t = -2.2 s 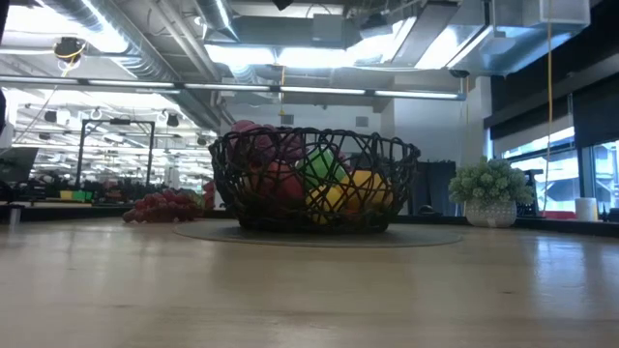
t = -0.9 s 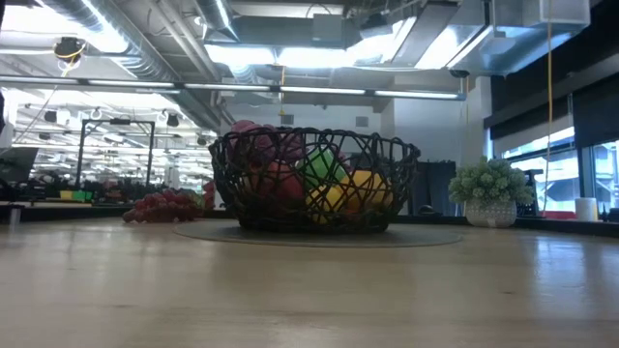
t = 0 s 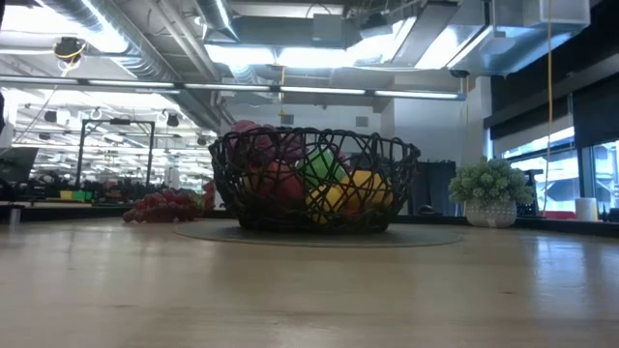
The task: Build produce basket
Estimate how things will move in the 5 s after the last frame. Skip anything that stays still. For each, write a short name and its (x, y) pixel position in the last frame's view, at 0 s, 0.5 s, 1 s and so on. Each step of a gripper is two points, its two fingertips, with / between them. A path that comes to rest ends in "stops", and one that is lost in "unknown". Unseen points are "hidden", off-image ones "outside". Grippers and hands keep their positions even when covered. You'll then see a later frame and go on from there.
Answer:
robot's right gripper: outside outside outside outside outside outside outside outside outside outside (459, 41)/(470, 49)

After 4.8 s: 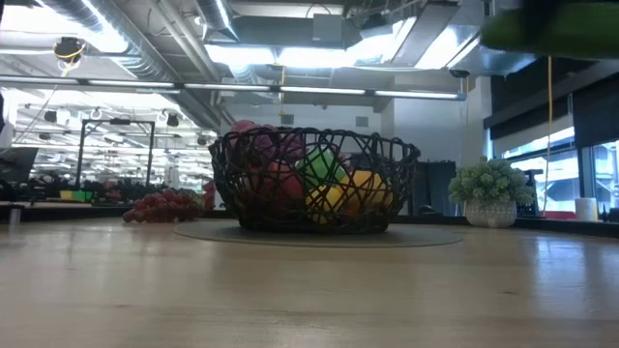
green cucumber: (567, 31) (468, 74) (381, 118) (380, 136) (379, 154) (378, 169) (377, 175) stops
robot's right gripper: (542, 45)/(550, 55) (391, 41)/(402, 47) (360, 106)/(370, 112) (361, 136)/(371, 142) (368, 154)/(385, 164) (364, 143)/(381, 151) (357, 62)/(367, 74) outside/(376, 1) outside outside outside

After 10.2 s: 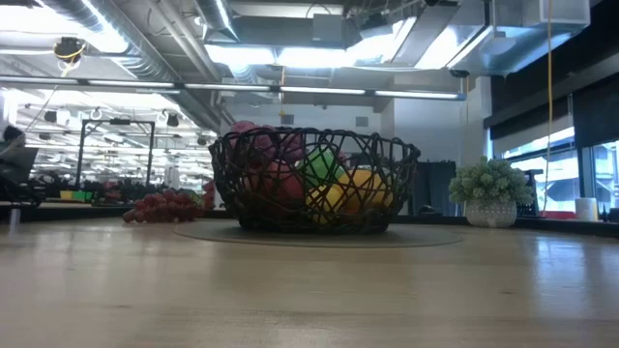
green pear: hidden hidden hidden hidden hidden (33, 46) (196, 26) (298, 74) (314, 113) (315, 121) (315, 124)
robot's left gripper: outside outside outside outside outside outside outside (294, 49)/(309, 29) (301, 99)/(316, 85) (302, 102)/(317, 89) (302, 106)/(317, 93)
robot's right gripper: outside outside outside outside outside outside outside outside/(400, 8) stops

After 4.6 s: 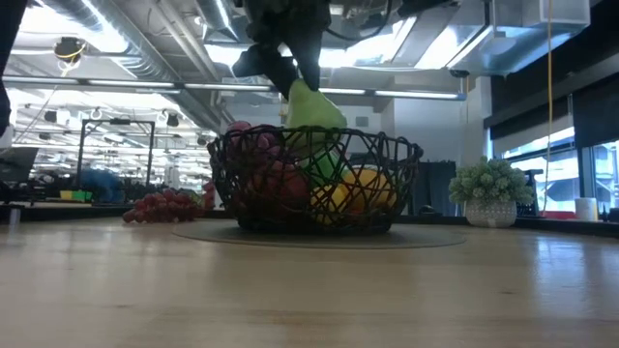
green pear: (315, 122) (315, 125) (312, 125) (319, 147) (323, 161) stops
robot's left gripper: (302, 102)/(317, 89) (302, 106)/(318, 93) (301, 106)/(318, 94) (291, 113)/(314, 96) (307, 55)/(328, 36) (240, 62)/(261, 59) (212, 87)/(233, 88) (173, 125)/(195, 129) (165, 169)/(187, 170) (167, 192)/(188, 191) (161, 211)/(181, 212)
robot's right gripper: outside/(400, 8) outside/(400, 8) outside/(400, 8) outside/(399, 8) outside/(400, 8) outside/(400, 8) outside/(400, 8) outside/(397, 3) outside/(395, 6) (394, 9)/(394, 18) (394, 10)/(394, 18)

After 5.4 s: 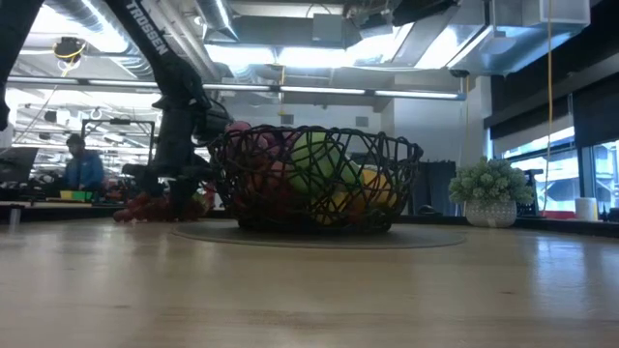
red grape bunch: (162, 208) (162, 207) (162, 205) (177, 180) (210, 120) (249, 58) (271, 30) (286, 54) (301, 78) (309, 101) (309, 115)
robot's left gripper: (153, 216)/(173, 219) (153, 217)/(168, 219) (157, 218)/(162, 218) (173, 198)/(173, 198) (200, 134)/(200, 134) (252, 70)/(252, 70) (276, 41)/(276, 41) (312, 78)/(312, 78) (311, 104)/(311, 104) (308, 117)/(309, 117) (305, 137)/(310, 137)

